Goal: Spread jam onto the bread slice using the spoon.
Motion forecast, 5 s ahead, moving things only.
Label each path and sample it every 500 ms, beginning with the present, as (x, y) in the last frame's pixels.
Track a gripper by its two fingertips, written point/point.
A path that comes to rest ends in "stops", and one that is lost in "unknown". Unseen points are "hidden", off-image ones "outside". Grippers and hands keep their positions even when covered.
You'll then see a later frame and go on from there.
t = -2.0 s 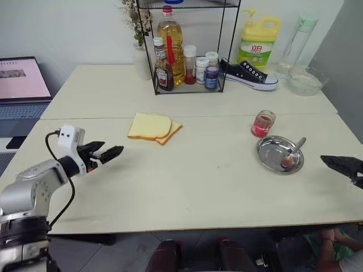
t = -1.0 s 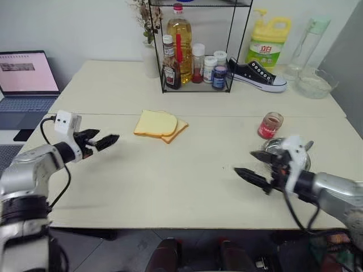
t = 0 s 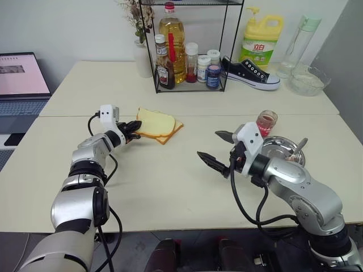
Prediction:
white bread slice: (155, 123) (183, 104) (195, 175) (204, 165) (204, 164) stops
metal spoon: (294, 154) (296, 154) (295, 154) (294, 154) (296, 155) (297, 155) (296, 155) (294, 155) (295, 156) (295, 156) (306, 136)
left gripper: (142, 122)/(140, 124) (175, 95)/(173, 95) (189, 160)/(187, 158) (202, 149)/(199, 146) (200, 151)/(197, 138) (201, 136)/(196, 112) (239, 153)/(232, 124) (249, 160)/(242, 131) (248, 158)/(239, 129) (246, 153)/(237, 124) (238, 142)/(227, 116)
right gripper: (197, 152)/(215, 132) (216, 158)/(234, 138) (230, 185)/(247, 165) (220, 196)/(234, 169) (217, 195)/(230, 168) (270, 152)/(293, 141) (313, 141)/(314, 138) (309, 136)/(310, 133) (303, 137)/(304, 135) (298, 138)/(299, 135) (312, 114)/(313, 112)

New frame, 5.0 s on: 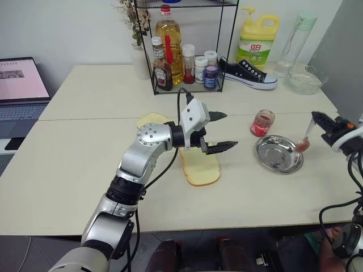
metal spoon: (306, 136) (296, 92) (278, 101) (268, 109) (269, 110) (270, 114) (270, 118) (269, 120) (270, 118) (274, 114) (277, 110)
left gripper: (238, 142)/(227, 116) (237, 135)/(224, 110) (235, 135)/(221, 111) stops
right gripper: (312, 114)/(313, 112) (302, 62)/(305, 57) (281, 74)/(284, 70) (270, 81)/(272, 78) (271, 85)/(274, 81) (273, 91)/(276, 87) (276, 100)/(279, 95) (275, 106)/(278, 102) (281, 104)/(284, 100) (287, 100)/(290, 96) (293, 97)/(296, 93)

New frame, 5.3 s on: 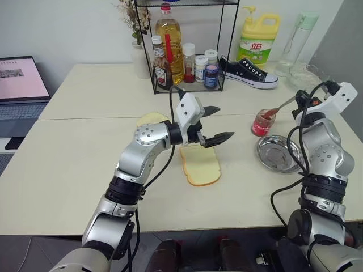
metal spoon: (279, 108) (286, 102) (278, 94) (240, 99) (206, 128) (202, 145) (205, 149) (209, 142) (202, 154) (205, 160) (207, 162)
left gripper: (235, 133)/(221, 109) (229, 129)/(215, 106) (214, 135)/(202, 112) (191, 161)/(179, 138) (179, 182)/(164, 161) (181, 181)/(165, 160) (182, 179)/(167, 158) stops
right gripper: (296, 95)/(299, 91) (306, 92)/(309, 87) (301, 85)/(304, 81) (259, 86)/(261, 82) (216, 109)/(217, 106) (205, 127)/(207, 124) (206, 131)/(207, 128) (212, 123)/(213, 120) (212, 135)/(213, 133) (218, 145)/(218, 143) (222, 150)/(222, 147)

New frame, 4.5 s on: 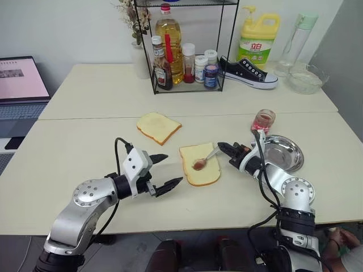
metal spoon: (205, 160) (207, 162) (208, 161) (206, 164) (208, 166) (211, 169) (209, 169) (206, 163) (205, 154) (204, 160) (210, 162)
right gripper: (218, 145)/(218, 143) (222, 150)/(222, 147) (223, 150)/(223, 148) (221, 153)/(221, 151) (224, 159)/(224, 156) (227, 162)/(227, 160) (223, 158)/(224, 156) (219, 150)/(220, 148) (218, 141)/(219, 139) (218, 149)/(219, 147) (226, 152)/(226, 149)

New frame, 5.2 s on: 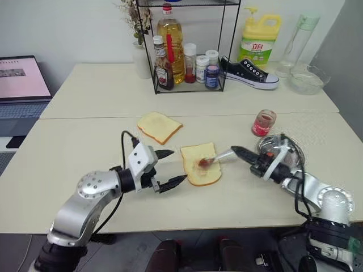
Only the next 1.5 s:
metal spoon: (215, 159) (277, 145) (296, 152) (296, 154)
left gripper: (188, 175)/(175, 152) (219, 170)/(214, 142) (235, 167)/(232, 141) (233, 165)/(230, 139)
right gripper: (231, 148)/(231, 146) (299, 140)/(300, 138) (317, 148)/(317, 145) (322, 147)/(322, 143)

